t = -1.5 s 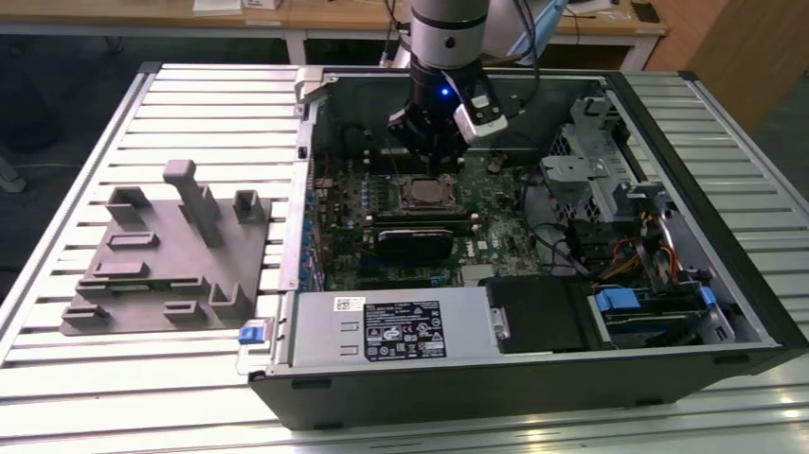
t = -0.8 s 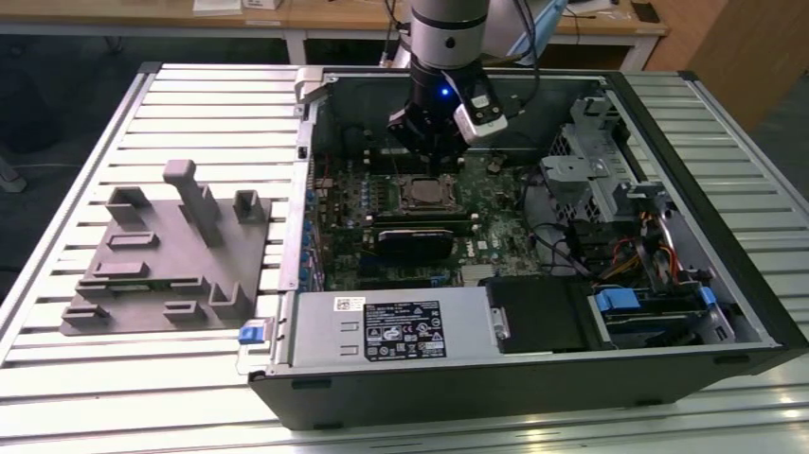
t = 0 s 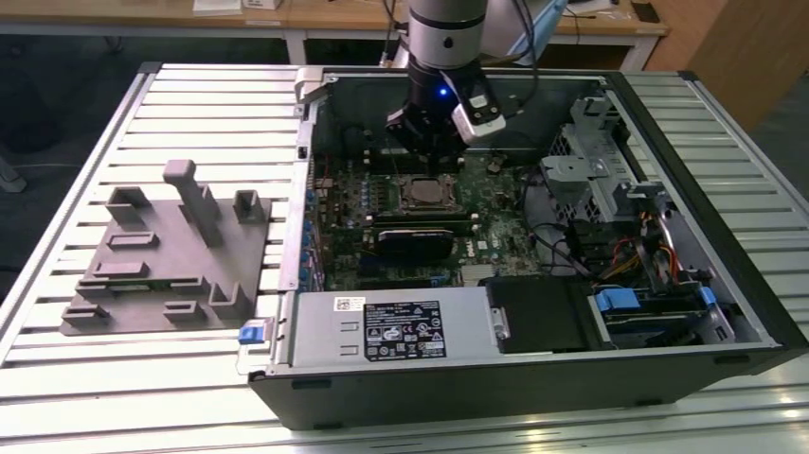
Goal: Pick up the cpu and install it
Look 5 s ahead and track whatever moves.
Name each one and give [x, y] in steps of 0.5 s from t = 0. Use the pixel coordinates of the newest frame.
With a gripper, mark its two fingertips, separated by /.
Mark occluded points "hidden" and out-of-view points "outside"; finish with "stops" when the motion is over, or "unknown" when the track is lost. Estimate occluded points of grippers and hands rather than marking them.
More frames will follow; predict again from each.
gripper: [432, 178]/[431, 178] [427, 178]/[427, 178] [420, 178]/[420, 178] [413, 178]/[412, 178] [403, 178]/[402, 178] [392, 178]/[391, 178] [387, 175]/[386, 175] [384, 169]/[384, 169] stops

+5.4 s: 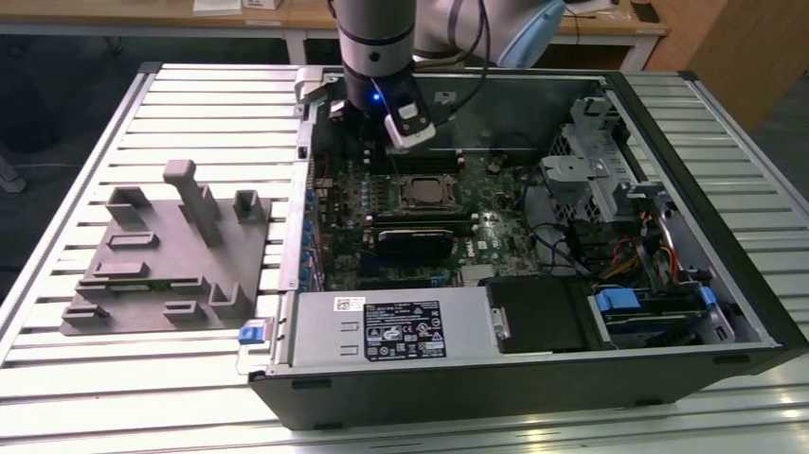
metal CPU socket lever: [394, 165] [394, 165] [397, 164] [401, 163] [421, 165] stops
gripper: [382, 159]/[382, 159] [382, 156]/[381, 156] [387, 156]/[387, 156] [396, 156]/[395, 156] [404, 156]/[404, 156] [412, 156]/[412, 156] [417, 157]/[417, 157] [418, 157]/[417, 157] [422, 159]/[422, 159] [424, 162]/[424, 162] [424, 166]/[424, 166]

